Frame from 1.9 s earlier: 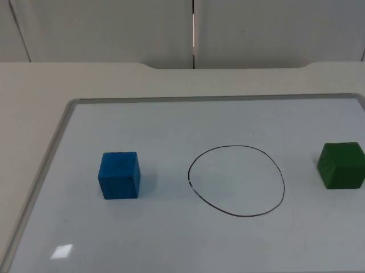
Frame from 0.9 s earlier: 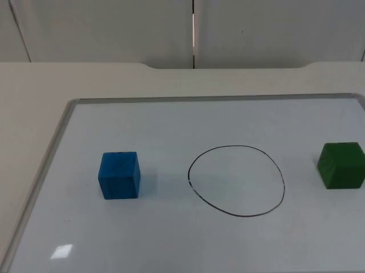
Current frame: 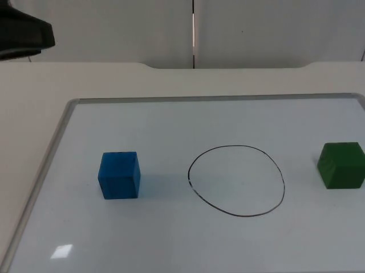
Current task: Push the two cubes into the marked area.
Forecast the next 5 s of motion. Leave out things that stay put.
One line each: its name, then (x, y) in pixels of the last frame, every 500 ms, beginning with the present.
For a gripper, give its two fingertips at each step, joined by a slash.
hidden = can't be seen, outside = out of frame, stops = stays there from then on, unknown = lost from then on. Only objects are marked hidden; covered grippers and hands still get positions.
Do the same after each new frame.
blue cube: (119, 175) (119, 175) (119, 175) (122, 176) (125, 176) (129, 177) (138, 180) (147, 182) (154, 183) (161, 182) (168, 181)
robot's left gripper: (33, 40)/(44, 33) (58, 88)/(58, 88) (77, 128)/(77, 128) (69, 165)/(69, 165) (90, 169)/(90, 169) (115, 179)/(115, 179) (118, 180)/(118, 180) (129, 191)/(129, 191) (136, 197)/(136, 197) (144, 186)/(144, 186) (146, 192)/(146, 192)

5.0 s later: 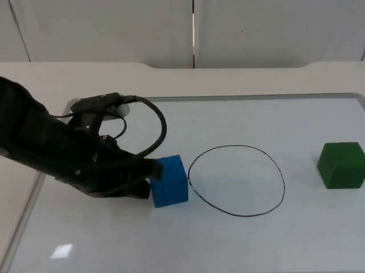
blue cube: (168, 181) (179, 179) (189, 177) (194, 176) (199, 175) (208, 174) (213, 174) (223, 173) stops
robot's left gripper: (146, 192)/(146, 192) (159, 189)/(159, 189) (165, 182)/(165, 182) (161, 175)/(161, 175) (174, 170)/(174, 170) (183, 169)/(183, 169) (192, 178)/(192, 178) (202, 174)/(202, 174) (182, 135)/(182, 135) (144, 6)/(144, 6) outside

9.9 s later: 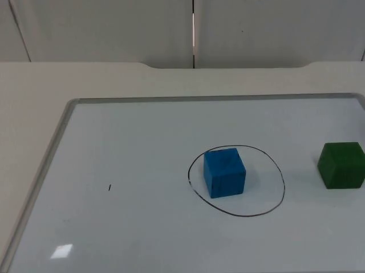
green cube: (343, 165) (343, 165) (343, 165) (342, 166) (337, 166) (327, 167) (324, 167) (319, 168) (314, 169) (308, 170) (301, 171)
robot's right gripper: outside outside outside outside (363, 168)/(363, 168) (352, 169)/(352, 169) (352, 168)/(352, 168) (344, 170)/(344, 170) (340, 168)/(340, 168) (327, 165)/(327, 165) (326, 168)/(327, 168)

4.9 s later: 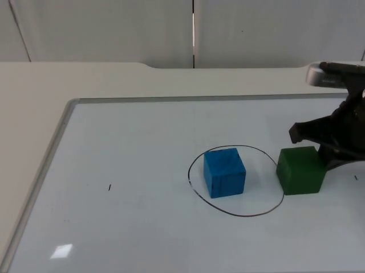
green cube: (301, 171) (299, 171) (282, 173) (279, 173) (270, 173) (263, 173) (260, 173) stops
robot's right gripper: (326, 166)/(326, 166) (326, 170)/(326, 170) (311, 171)/(311, 171) (306, 169)/(306, 169) (302, 168)/(303, 168) (285, 168)/(286, 168) (301, 148)/(301, 148) outside outside outside outside

